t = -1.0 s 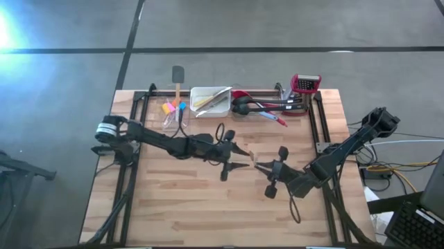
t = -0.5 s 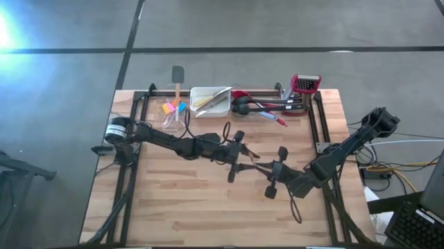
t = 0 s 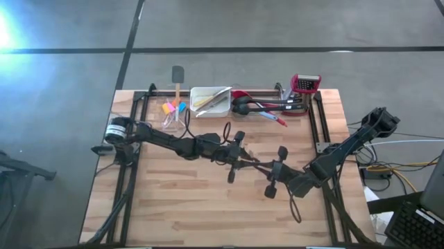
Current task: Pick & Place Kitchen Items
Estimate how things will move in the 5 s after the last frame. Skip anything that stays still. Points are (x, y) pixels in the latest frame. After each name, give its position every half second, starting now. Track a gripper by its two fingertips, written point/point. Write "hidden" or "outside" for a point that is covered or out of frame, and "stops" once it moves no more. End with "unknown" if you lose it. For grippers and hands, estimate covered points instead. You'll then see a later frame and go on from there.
metal tongs: (253, 159) (246, 147) (224, 107) (212, 85) (214, 90) (216, 94) (217, 97) stops
robot's left gripper: (260, 162)/(259, 163) (251, 147)/(251, 149) (217, 94)/(218, 95) (210, 88)/(210, 89) (210, 95)/(210, 97) (213, 97)/(214, 98) (210, 89)/(212, 95) (212, 86)/(214, 91) (200, 146)/(200, 146) (181, 150)/(181, 150) (180, 148)/(180, 148)
robot's right gripper: (255, 166)/(255, 165) (254, 169)/(256, 162) (254, 169)/(256, 161) (253, 161)/(256, 154) (252, 158)/(255, 152) (252, 158)/(255, 152) (253, 158)/(256, 153) (252, 159)/(254, 154) (254, 172)/(254, 172) (274, 157)/(273, 157) (278, 151)/(278, 151)

